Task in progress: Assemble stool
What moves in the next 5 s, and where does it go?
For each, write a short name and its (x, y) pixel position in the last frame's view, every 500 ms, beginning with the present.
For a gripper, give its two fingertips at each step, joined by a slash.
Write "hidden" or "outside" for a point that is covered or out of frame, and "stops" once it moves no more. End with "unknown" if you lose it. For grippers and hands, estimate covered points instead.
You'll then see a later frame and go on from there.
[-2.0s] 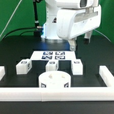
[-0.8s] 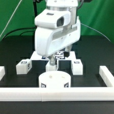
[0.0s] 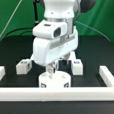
round white stool seat: (55, 81) (55, 81) (56, 80) (63, 81) (74, 83) (89, 83) (92, 82) stops
gripper: (53, 73)/(63, 66) (53, 78)/(63, 71) (56, 76)/(61, 73) (56, 76)/(61, 73) (79, 81)/(84, 77) (96, 81)/(100, 77) (94, 82)/(100, 77) (90, 84)/(99, 76) (88, 78)/(98, 71) (75, 65)/(90, 60) (75, 64)/(94, 62)

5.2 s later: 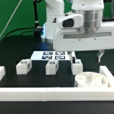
white tagged stool leg: (77, 67) (77, 67) (77, 67) (77, 67) (77, 67) (77, 67) (77, 67) (78, 63) (79, 48) (83, 45) (88, 40)
gripper: (75, 63)/(95, 62) (72, 64)/(91, 62) (69, 61)/(89, 61) (67, 62)/(86, 62) (70, 65)/(88, 65) (69, 69)/(87, 68) (73, 68)/(82, 68) (73, 68)/(82, 68) (73, 48)/(83, 47) (78, 42)/(89, 41) (83, 38)/(95, 37)

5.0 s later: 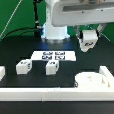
white tagged stool leg: (88, 40) (94, 51) (100, 61) (100, 65) (100, 68) (100, 71) (100, 72) (102, 73) stops
gripper: (83, 38)/(95, 37) (90, 52)/(102, 51) (94, 56)/(106, 55) (93, 60)/(105, 59) (95, 63)/(107, 62) (93, 66)/(105, 65) (94, 68)/(105, 67) (90, 69)/(110, 67) (88, 69)/(111, 67) (98, 64)/outside (86, 66)/(108, 64)

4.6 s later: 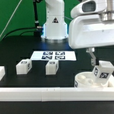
white tagged stool leg: (102, 74) (102, 74) (102, 74) (102, 73) (101, 73) (98, 72) (99, 71) (99, 71) (99, 71) stops
gripper: (98, 66)/outside (86, 66)/(108, 63) (91, 68)/(113, 66) (95, 68)/(111, 66) (97, 67)/(110, 68) (96, 67)/(107, 70) (99, 66)/(107, 70) (106, 66)/(106, 71) (102, 60)/(109, 68) (96, 55)/(113, 58) (94, 56)/outside

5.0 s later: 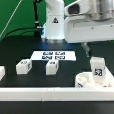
white tagged stool leg: (98, 71) (98, 71) (98, 71) (98, 71) (98, 71) (98, 71) (98, 71) (98, 71) (100, 71) (102, 72) (103, 72)
gripper: (94, 56)/outside (92, 59)/outside (94, 63)/(106, 56) (98, 70)/(106, 63) (99, 69)/(105, 65) (96, 70)/(106, 68) (92, 69)/(105, 70) (92, 69)/(104, 70) (93, 66)/(99, 69) (95, 66)/(100, 69) (93, 59)/outside

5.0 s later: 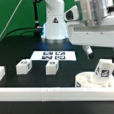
white tagged stool leg: (103, 72) (103, 72) (103, 72) (103, 72) (103, 73) (103, 73) (103, 73) (103, 74) (102, 74) (100, 73) (99, 72)
gripper: (93, 59)/outside (92, 62)/outside (96, 65)/outside (104, 67)/(109, 59) (105, 70)/(103, 61) (101, 71)/(100, 66) (97, 70)/(102, 67) (96, 70)/(108, 68) (96, 69)/(108, 69) (98, 67)/(108, 69) (100, 67)/(108, 70)

